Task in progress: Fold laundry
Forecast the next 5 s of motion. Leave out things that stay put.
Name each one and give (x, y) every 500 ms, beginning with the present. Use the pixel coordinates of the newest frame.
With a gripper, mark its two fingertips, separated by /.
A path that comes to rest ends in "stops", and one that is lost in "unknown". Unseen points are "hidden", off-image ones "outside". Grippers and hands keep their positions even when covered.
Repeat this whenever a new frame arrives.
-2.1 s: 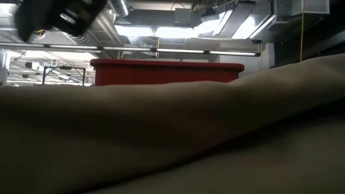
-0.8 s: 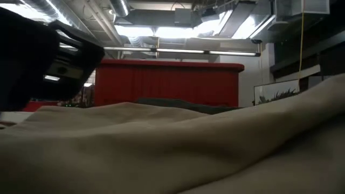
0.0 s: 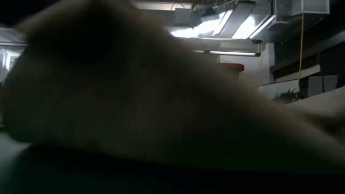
beige shorts: (162, 105) (208, 81) (210, 83) (210, 83) (210, 82) (210, 81) (210, 81) (210, 77) (210, 77) (208, 78) (208, 79)
left gripper: (92, 8)/(97, 10) (194, 13)/(199, 11) (199, 20)/(203, 17) (198, 18)/(202, 15) (198, 16)/(202, 13) (200, 14)/(204, 11) (200, 13)/(205, 10) (206, 4)/(212, 2) (200, 4)/(230, 5) (141, 35)/(167, 28) (74, 53)/(103, 53)

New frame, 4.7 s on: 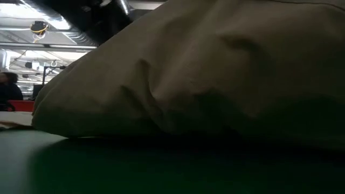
beige shorts: (208, 79) (208, 79) (199, 76) (190, 73) (217, 71) (240, 74) (251, 82) (274, 92) (294, 100) (296, 105) (296, 116)
left gripper: (121, 46)/(146, 35) (50, 56)/(82, 63) (29, 54)/(50, 55) (7, 52)/(17, 47) outside outside (229, 11)/(234, 8) (235, 39)/(240, 35) (242, 68)/(246, 62) (241, 72)/(245, 68) (243, 76)/(246, 71)

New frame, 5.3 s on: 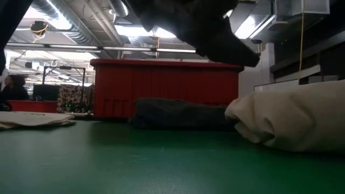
beige shorts: (296, 116) (296, 116) (296, 125) (283, 128) (278, 129) (278, 129) (279, 131) (275, 131) (254, 122) (213, 115) (205, 114)
left gripper: (255, 67)/(259, 58) (263, 74)/(266, 68) (253, 128)/(261, 123) (211, 135)/(223, 131) (200, 81)/(204, 78) (219, 98)/(224, 94) (221, 119)/(228, 115) (194, 135)/(208, 130) (127, 132)/(142, 128) (81, 124)/(95, 122) (74, 73)/(84, 75)

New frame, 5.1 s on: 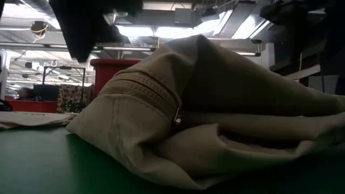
beige shorts: (205, 114) (205, 114) (205, 114) (205, 114) (205, 114) (205, 114) (201, 114) (195, 114) (190, 114) (186, 110) (179, 105)
left gripper: (74, 60)/(83, 63) (64, 29)/(72, 29) (60, 22)/(68, 21) (51, 38)/(59, 38) (40, 55)/(50, 54) (39, 56)/(49, 55) (30, 86)/(52, 70) (36, 120)/(65, 96) (58, 144)/(82, 118) (65, 149)/(80, 127) (63, 126)/(73, 117)
right gripper: (291, 67)/(307, 67) (276, 74)/(295, 77) (268, 79)/(289, 83) (263, 93)/(284, 96) (264, 112)/(285, 116) (264, 119)/(283, 129) (263, 119)/(280, 131) (260, 119)/(275, 132) (259, 119)/(271, 131) (257, 119)/(265, 127) (254, 110)/(260, 115)

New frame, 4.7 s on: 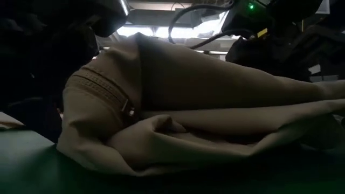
beige shorts: (184, 109) (175, 102) (194, 67) (204, 52) (208, 44) (206, 50) (208, 64) (208, 78) (207, 83) (206, 87) (205, 91)
left gripper: (65, 148)/(77, 135) (62, 110)/(70, 105) (113, 54)/(119, 50) (148, 29)/(153, 26) (172, 18)/(176, 15) (182, 30)/(186, 27) (183, 51)/(187, 48) (174, 69)/(178, 66) (168, 77)/(172, 73) (163, 84)/(171, 80) (164, 69)/(173, 63)
right gripper: (256, 119)/(261, 124) (253, 105)/(259, 109) (251, 57)/(256, 59) (247, 38)/(252, 41) (243, 32)/(249, 34) (241, 47)/(246, 49) (244, 62)/(249, 63) (246, 77)/(251, 78) (247, 84)/(253, 85) (246, 88)/(255, 89) (234, 77)/(241, 78)

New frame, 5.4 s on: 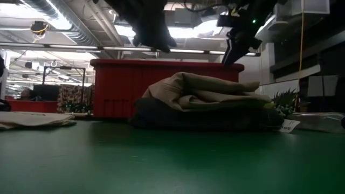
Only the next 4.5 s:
beige shorts: (205, 93) (205, 99) (206, 100) (206, 101) (206, 101) (206, 101) (206, 101) (207, 101) (208, 102) (208, 105)
left gripper: (167, 53)/(175, 46) (165, 93)/(172, 91) (163, 98)/(169, 95) (167, 83)/(171, 79) (168, 74)/(173, 71) (170, 70)/(174, 66) (171, 70)/(175, 65) (172, 74)/(176, 69) (177, 91)/(181, 87) (178, 108)/(183, 105)
right gripper: (223, 65)/(228, 66) (227, 87)/(236, 88) (229, 91)/(237, 92) (238, 89)/(245, 88) (237, 81)/(246, 84) (236, 78)/(249, 84) (243, 85)/(254, 88) (254, 91)/(257, 91) (260, 92)/(264, 92) (260, 89)/(270, 90)

